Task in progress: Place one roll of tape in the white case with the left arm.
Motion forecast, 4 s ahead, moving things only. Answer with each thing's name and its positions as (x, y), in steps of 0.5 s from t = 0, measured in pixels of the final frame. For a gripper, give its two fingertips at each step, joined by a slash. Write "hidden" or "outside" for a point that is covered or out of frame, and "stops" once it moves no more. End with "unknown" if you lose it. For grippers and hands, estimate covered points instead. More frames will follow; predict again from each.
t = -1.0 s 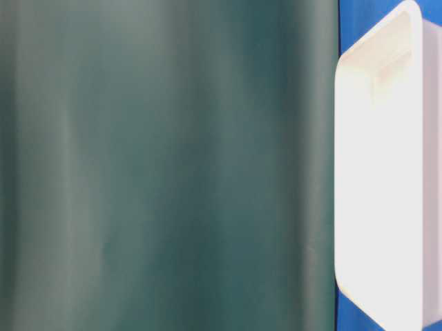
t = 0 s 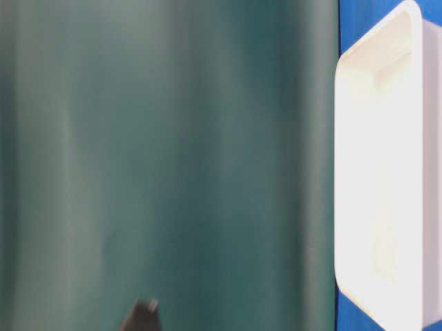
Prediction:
red tape roll: hidden hidden hidden hidden (439, 171) (316, 173) (369, 181) (392, 179) (392, 179)
black and white gripper: outside (441, 174)/(399, 163) outside outside outside (337, 168)/(324, 170) (392, 175)/(376, 177) (402, 176)/(382, 177) (267, 189)/(258, 183)

